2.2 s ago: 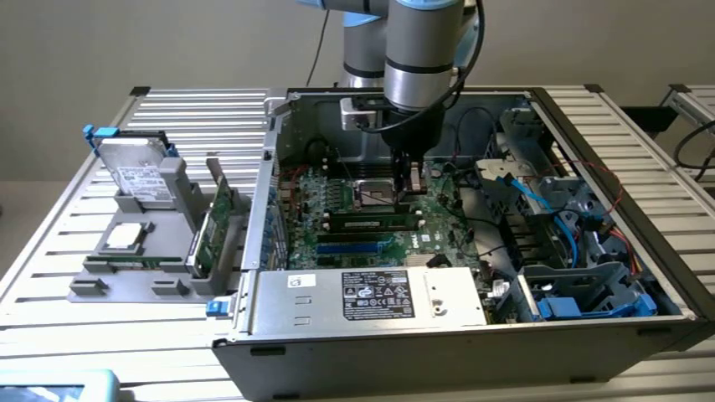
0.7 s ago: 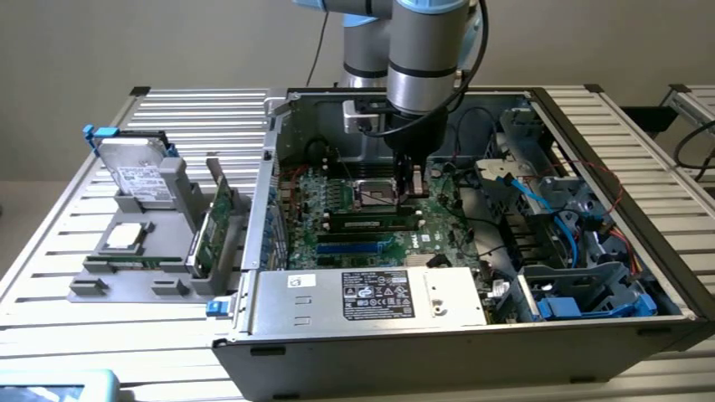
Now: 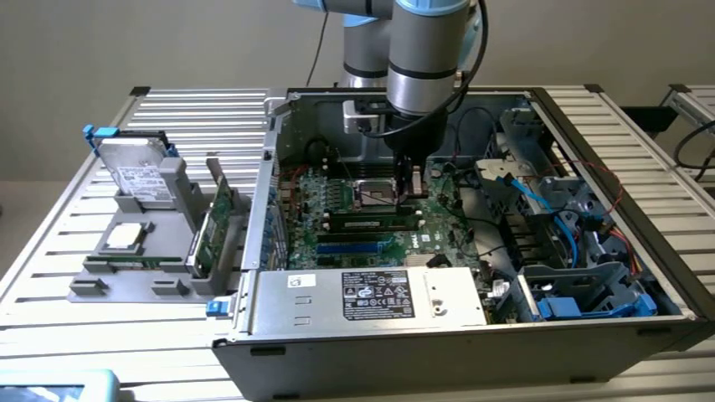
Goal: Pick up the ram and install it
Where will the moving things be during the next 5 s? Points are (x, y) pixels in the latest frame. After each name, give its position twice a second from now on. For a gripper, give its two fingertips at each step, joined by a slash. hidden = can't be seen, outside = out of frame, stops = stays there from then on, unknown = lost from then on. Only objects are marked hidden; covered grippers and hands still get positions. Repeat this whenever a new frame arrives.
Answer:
gripper: (403, 213)/(403, 214) (403, 213)/(403, 214) (403, 214)/(403, 214) (403, 214)/(403, 214) (403, 215)/(403, 215) (403, 216)/(403, 216) (403, 216)/(403, 217) (403, 217)/(403, 217) (401, 215)/(401, 216) (395, 215)/(395, 215) (387, 214)/(387, 215)

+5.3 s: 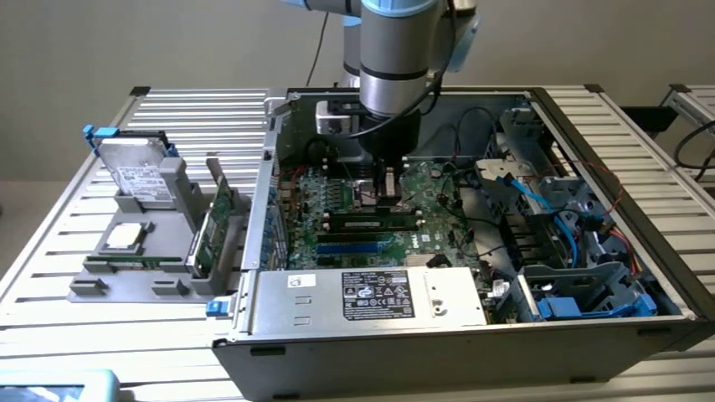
gripper: (381, 214)/(381, 215) (372, 213)/(372, 214) (362, 214)/(362, 214) (355, 214)/(355, 214) (351, 214)/(351, 214) stops

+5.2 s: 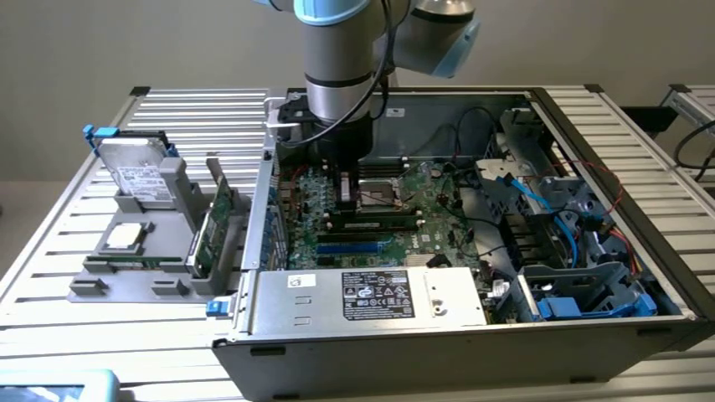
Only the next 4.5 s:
gripper: (348, 218)/(348, 218) (352, 213)/(352, 213) (362, 210)/(362, 210) (370, 209)/(370, 209) (378, 208)/(378, 209) stops

